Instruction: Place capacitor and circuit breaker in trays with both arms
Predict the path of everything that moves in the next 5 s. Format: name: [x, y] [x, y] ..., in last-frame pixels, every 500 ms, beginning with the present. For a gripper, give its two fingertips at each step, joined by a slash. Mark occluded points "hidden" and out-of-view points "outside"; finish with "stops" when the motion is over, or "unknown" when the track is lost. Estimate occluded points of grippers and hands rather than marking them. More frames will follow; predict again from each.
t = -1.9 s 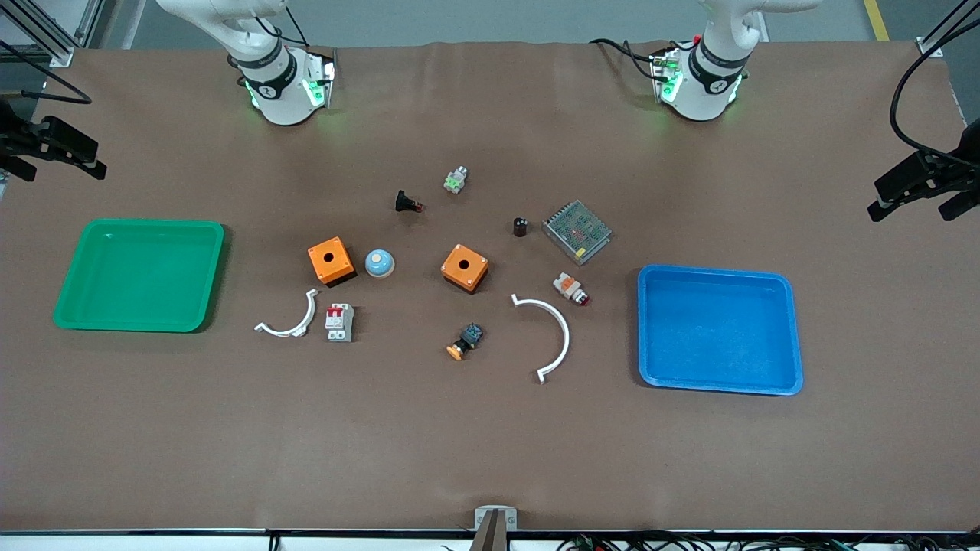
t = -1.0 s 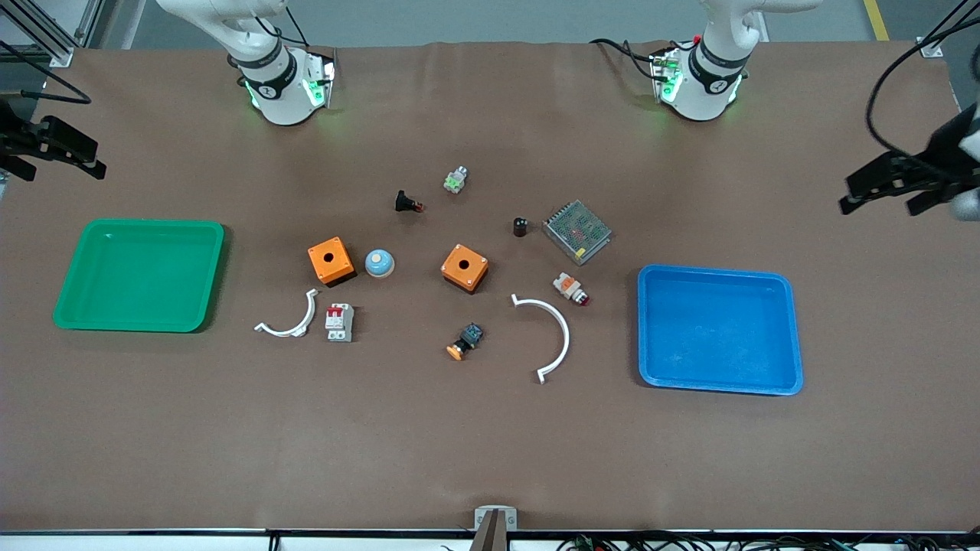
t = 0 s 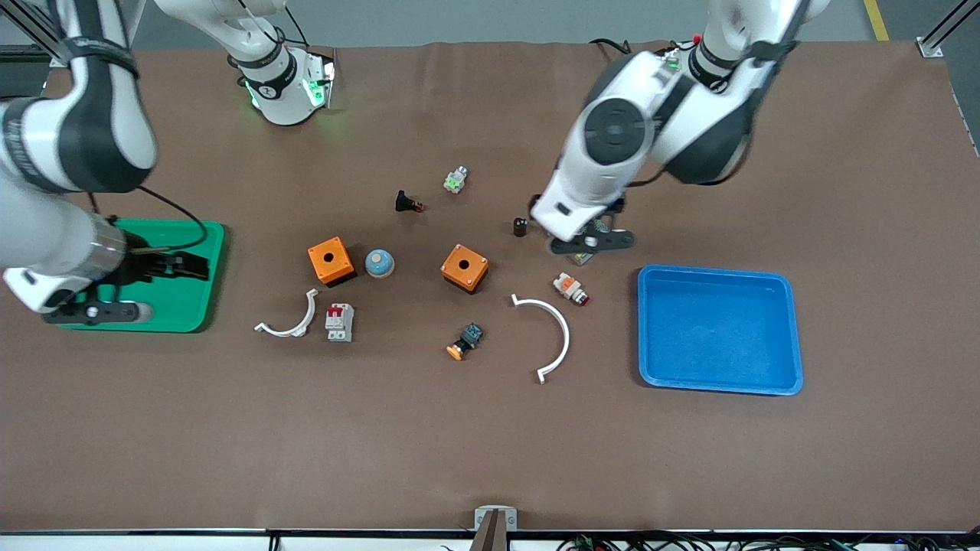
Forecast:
white and red circuit breaker: [340, 321] [340, 321] [340, 321] [340, 321] [339, 321] [306, 323] [222, 319] [164, 286] [130, 271] [138, 273] [142, 274]
robot's left gripper: [547, 219]/[595, 215] [499, 207]/[542, 202] [493, 218]/[533, 214] [499, 225]/[537, 222] [504, 225]/[536, 222] [511, 225]/[529, 224] [513, 225]/[527, 225] [512, 231]/[525, 230] [534, 244]/[549, 244] [598, 269]/[615, 267] [674, 301]/[691, 299]
robot's right gripper: [153, 276]/[205, 274] [273, 308]/[317, 308] [315, 317]/[356, 317] [318, 320]/[358, 319] [323, 322]/[350, 322] [315, 321]/[332, 322] [211, 319]/[230, 322] [151, 283]/[168, 285] [119, 269]/[136, 270] [130, 274]/[147, 274] [127, 274]/[151, 274]

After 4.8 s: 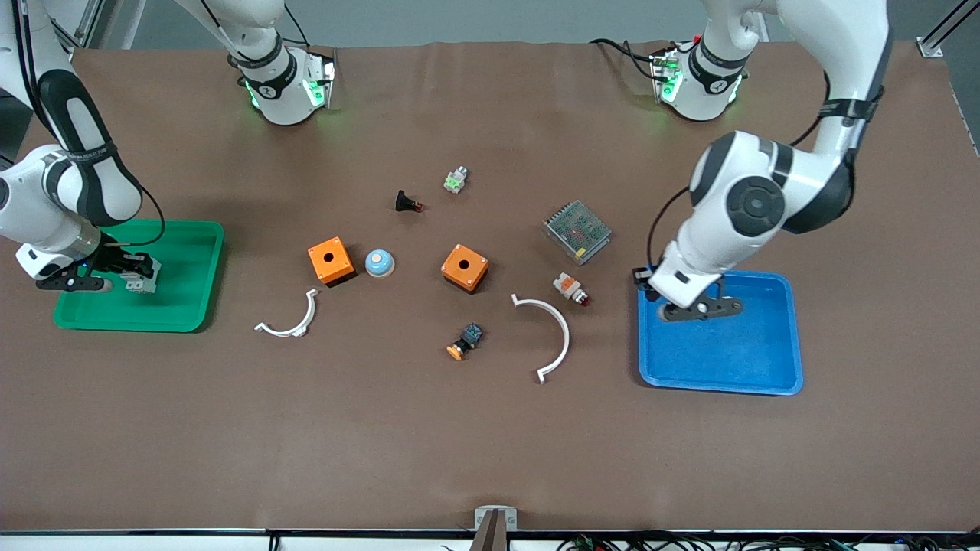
robot's left gripper: [648, 290]/[664, 288] [715, 323]/[731, 321] [714, 338]/[729, 336] [719, 336]/[734, 333] [717, 329]/[732, 326] [709, 329]/[735, 324] [720, 328]/[764, 320] [780, 300]/[832, 294] [818, 281]/[874, 273] [861, 254]/[924, 245] [864, 252]/[928, 244]
robot's right gripper: [132, 274]/[149, 274] [107, 275]/[147, 273] [87, 288]/[134, 286] [132, 272]/[182, 272] [127, 252]/[180, 250] [103, 249]/[158, 249] [78, 246]/[136, 247] [87, 237]/[144, 237] [71, 203]/[131, 204] [54, 180]/[116, 180] [47, 179]/[109, 177]

